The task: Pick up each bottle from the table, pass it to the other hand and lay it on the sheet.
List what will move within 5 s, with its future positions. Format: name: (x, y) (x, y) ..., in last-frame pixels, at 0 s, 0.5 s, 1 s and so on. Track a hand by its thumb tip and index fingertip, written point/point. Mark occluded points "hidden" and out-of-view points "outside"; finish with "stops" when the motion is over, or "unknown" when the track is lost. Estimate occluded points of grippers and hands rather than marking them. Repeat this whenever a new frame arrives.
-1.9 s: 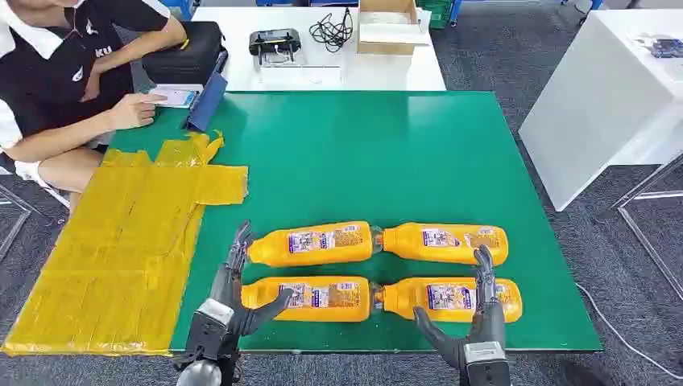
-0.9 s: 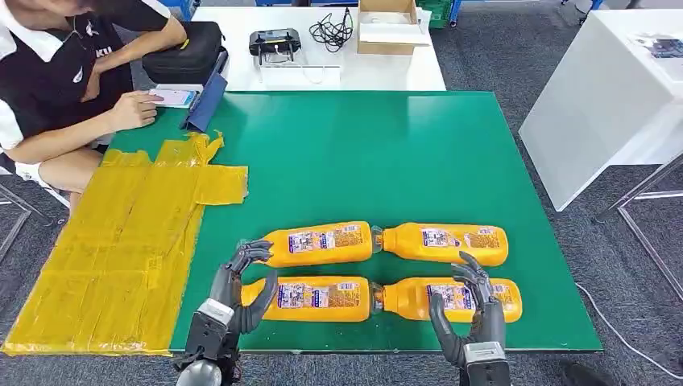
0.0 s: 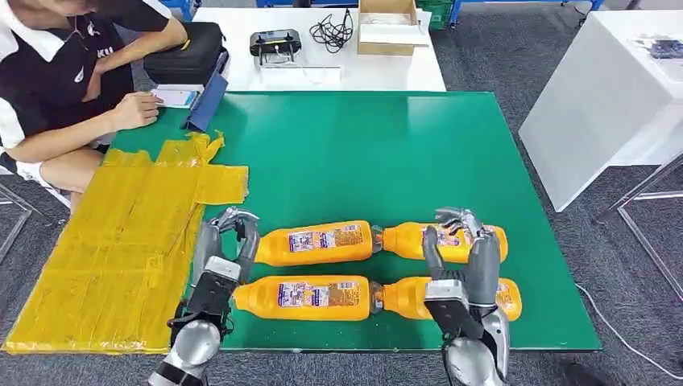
orange juice bottle: (443, 243) (443, 243) (443, 243) (443, 243) (443, 243) (443, 243) (443, 243) (443, 243) (444, 243) (450, 246) (459, 253)
left robot hand: (253, 226)/(254, 216) (269, 226)/(223, 161) (287, 219)/(240, 140) (299, 212)/(254, 130) (299, 203)/(252, 123) (270, 180)/(210, 114) (245, 176)/(176, 121) (245, 185)/(178, 132) (245, 193)/(180, 141) (247, 197)/(184, 144) (246, 199)/(183, 147)
right robot hand: (429, 229)/(439, 214) (396, 231)/(442, 168) (346, 241)/(346, 176) (333, 241)/(333, 180) (333, 243)/(328, 185) (332, 252)/(318, 200) (338, 258)/(324, 207) (349, 266)/(334, 215) (358, 271)/(343, 221) stops

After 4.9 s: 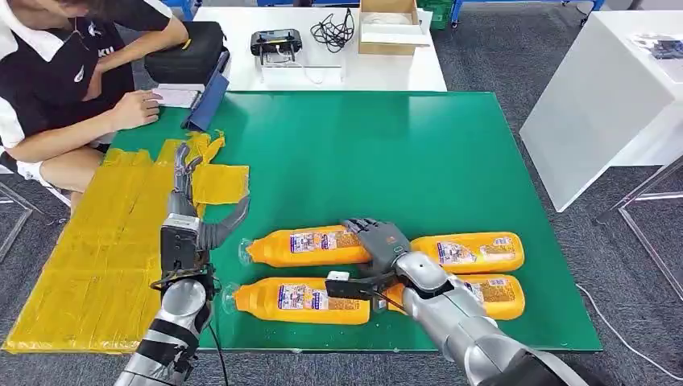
orange juice bottle: (311, 245) (309, 245) (314, 241) (319, 224) (326, 191) (338, 165) (320, 165) (274, 199) (243, 222) (237, 222) (231, 217)
left robot hand: (248, 197)/(185, 146) (241, 204)/(178, 151) (236, 209)/(173, 156) (236, 213)/(174, 160) (246, 223)/(194, 169) (261, 240)/(233, 181) (268, 246)/(254, 188) (266, 241)/(253, 188) (262, 235)/(250, 187) (256, 230)/(247, 190) (254, 226)/(241, 187)
right robot hand: (361, 269)/(344, 223) (359, 267)/(342, 222) (361, 265)/(347, 220) (365, 254)/(358, 208) (368, 231)/(373, 182) (373, 217)/(392, 167) (359, 219)/(378, 166) (326, 242)/(333, 189) (303, 258)/(302, 204) (297, 258)/(297, 204) (302, 257)/(312, 195)

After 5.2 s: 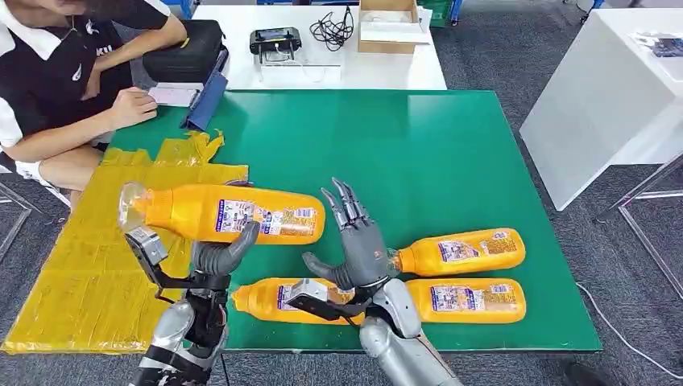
orange juice bottle: (228, 214) (205, 192) (206, 186) (191, 184) (181, 206) (195, 205) (215, 222) (229, 250) (231, 265) (229, 232) (248, 144)
orange juice bottle: (455, 301) (455, 301) (455, 301) (455, 301) (455, 301) (455, 301) (455, 301) (455, 301) (455, 307) stops
left robot hand: (254, 225)/(238, 182) (235, 203)/(207, 158) (201, 213)/(210, 161) (197, 203)/(205, 163) (200, 211)/(200, 175) (224, 209)/(223, 165) (237, 200)/(233, 143) (259, 214)/(257, 155) (277, 225)/(280, 161) (297, 230)/(297, 163) (313, 238)/(309, 165)
right robot hand: (306, 256)/(323, 190) (361, 240)/(411, 174) (416, 247)/(491, 192) (415, 239)/(487, 180) (406, 234)/(470, 175) (405, 238)/(460, 177) (425, 245)/(468, 183) (448, 265)/(466, 202) (467, 276)/(480, 216) (474, 277)/(477, 224) (471, 269)/(476, 219)
human hand in image on the right: (143, 91)/(155, 100) (145, 91)/(159, 98) (145, 91)/(158, 98) (143, 91)/(155, 99) (144, 91)/(157, 98) (144, 91)/(157, 98) (143, 90)/(155, 97) (91, 33)/(102, 36) (117, 105)/(116, 115) (209, 215)/(204, 240) (235, 153)/(255, 168)

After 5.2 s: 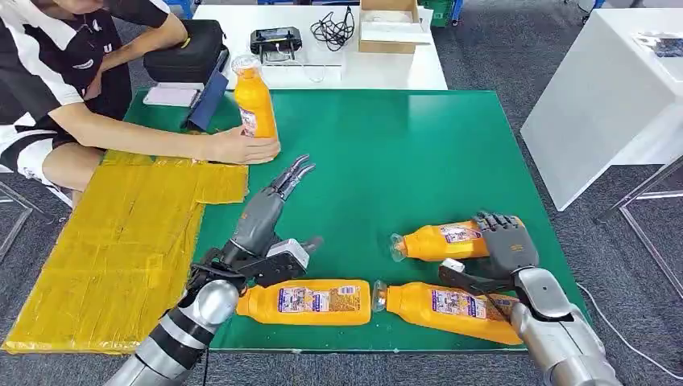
orange juice bottle: (460, 240) (450, 209) (460, 207) (470, 205) (448, 206) (388, 211) (372, 210) (362, 211) (355, 212) (339, 220) (333, 221)
orange juice bottle: (455, 311) (442, 306) stops
left robot hand: (319, 241)/(314, 165) (328, 253)/(322, 174) (334, 258)/(326, 171) (340, 263)/(330, 169) (348, 264)/(335, 165) (357, 263)/(342, 160) (365, 272)/(348, 165) (364, 281)/(347, 171) (356, 284)/(338, 171) (344, 267)/(323, 154) (343, 260)/(325, 155)
right robot hand: (470, 267)/(476, 218) (466, 235)/(478, 190) (449, 225)/(469, 182) (432, 216)/(459, 175) (400, 215)/(429, 173) (354, 227)/(377, 180) (341, 230)/(365, 185) (334, 231)/(356, 186) (327, 233)/(348, 186) (311, 245)/(332, 197) (307, 247)/(327, 199)
human hand in image on the right: (245, 128)/(275, 140) (144, 91)/(157, 97) stops

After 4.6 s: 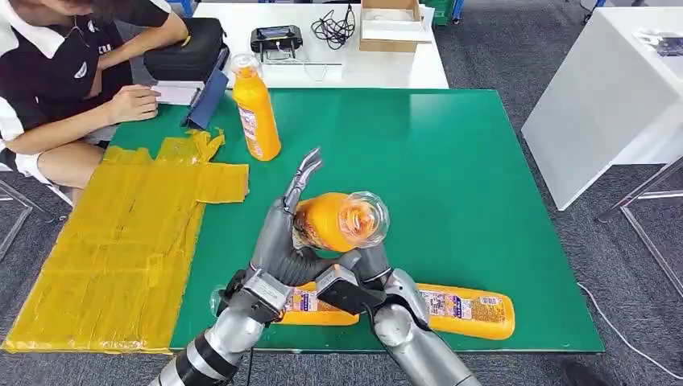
orange juice bottle: (335, 222) (333, 221) (334, 222) (340, 225) (345, 228) (346, 231) (348, 234) (319, 207) (244, 143) (193, 153) (181, 199)
left robot hand: (341, 262)/(319, 149) (343, 260)/(326, 156) (344, 259)/(340, 179) (346, 264)/(351, 186) (349, 267)/(355, 187) (353, 268)/(358, 194) (357, 270)/(360, 201) (344, 236)/(339, 176) (292, 168)/(296, 116) (248, 170)/(255, 128) (230, 204)/(235, 172)
right robot hand: (307, 247)/(329, 199) (307, 247)/(327, 199) (307, 247)/(328, 200) (311, 249)/(333, 202) (314, 251)/(338, 204) (316, 254)/(340, 206) (319, 256)/(343, 208) (320, 262)/(350, 187) (332, 256)/(372, 171) (360, 261)/(398, 187) (367, 270)/(398, 198)

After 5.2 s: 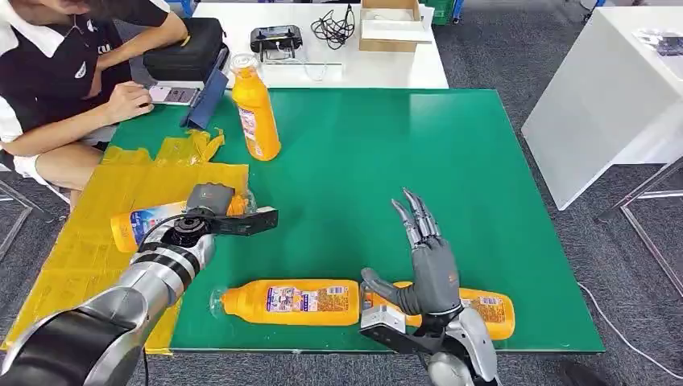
orange juice bottle: (180, 220) (181, 220) (184, 218) (204, 214) (236, 209) (257, 207) (258, 211) (259, 214) (259, 215) (250, 210) (224, 214)
left robot hand: (226, 219)/(232, 190) (226, 219)/(231, 189) (237, 215)/(231, 177) (252, 209)/(236, 162) (270, 201)/(243, 144) (284, 196)/(249, 132) (285, 194)/(259, 144) (284, 190)/(270, 160) (284, 184)/(276, 166) (290, 203)/(293, 179) (277, 213)/(292, 189)
right robot hand: (364, 272)/(393, 200) (359, 276)/(382, 206) (356, 277)/(376, 208) (345, 284)/(355, 216) (330, 296)/(324, 229) (318, 305)/(301, 238) (309, 310)/(301, 241) (302, 315)/(303, 243) stops
human hand in image on the right: (139, 85)/(150, 94) (140, 85)/(153, 93) (145, 86)/(159, 91) (148, 86)/(164, 91) (150, 86)/(169, 91) (150, 85)/(169, 91) (145, 100)/(161, 109) (142, 124)/(157, 135) (156, 144)/(169, 156) stops

